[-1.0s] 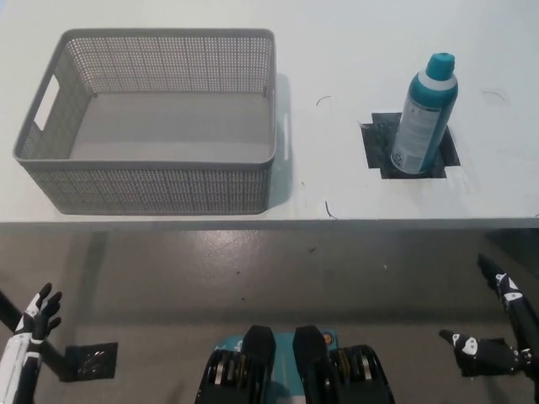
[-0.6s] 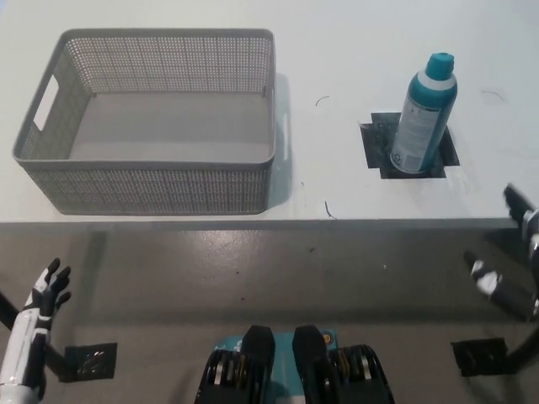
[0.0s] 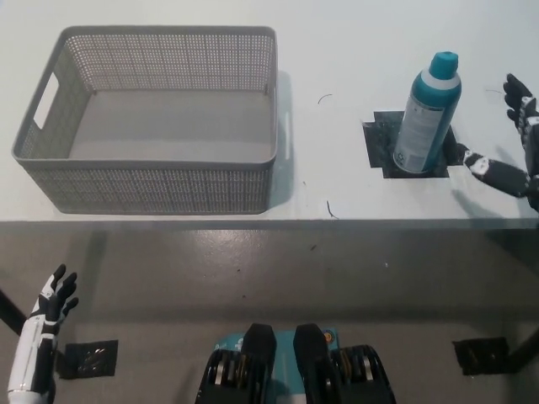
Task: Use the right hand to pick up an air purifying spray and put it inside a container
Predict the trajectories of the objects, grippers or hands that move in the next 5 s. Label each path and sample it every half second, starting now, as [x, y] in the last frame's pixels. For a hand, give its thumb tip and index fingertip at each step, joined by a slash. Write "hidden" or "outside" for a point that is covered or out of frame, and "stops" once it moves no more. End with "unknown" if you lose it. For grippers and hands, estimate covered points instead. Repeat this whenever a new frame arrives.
teal and white spray can: [425, 117] [425, 117] [416, 110] [398, 80] [311, 9] [230, 45] [199, 65] [210, 109] [213, 120] stops
left robot hand: [55, 295]/[63, 266] [52, 303]/[61, 274] [52, 302]/[61, 274] [53, 303]/[62, 274] [58, 302]/[67, 273] [71, 299]/[80, 269] [77, 297]/[85, 268] [76, 302]/[85, 272] [75, 311]/[84, 281] stops
right robot hand: [458, 147]/[510, 76] [410, 123]/[459, 53] [390, 146]/[428, 108] [367, 103]/[411, 86] [282, 16]/[332, 7] [203, 73]/[249, 42] [175, 104]/[218, 53] [171, 88]/[205, 25] [189, 31]/[221, 4] outside [476, 94]/[523, 17]

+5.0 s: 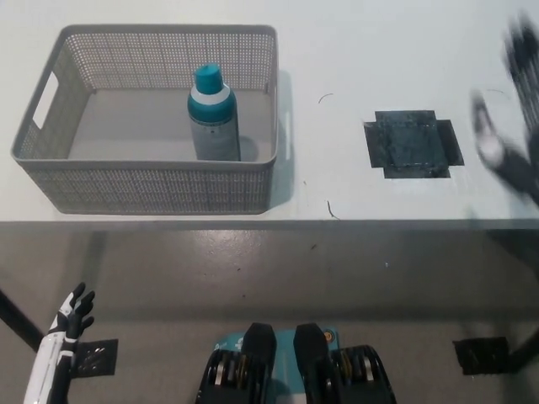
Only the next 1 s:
left robot hand: [74, 313]/[83, 284] [72, 317]/[80, 288] [53, 319]/[61, 290]
right robot hand: [476, 94]/[523, 17] [487, 364]/[531, 306] [449, 342]/[492, 280]

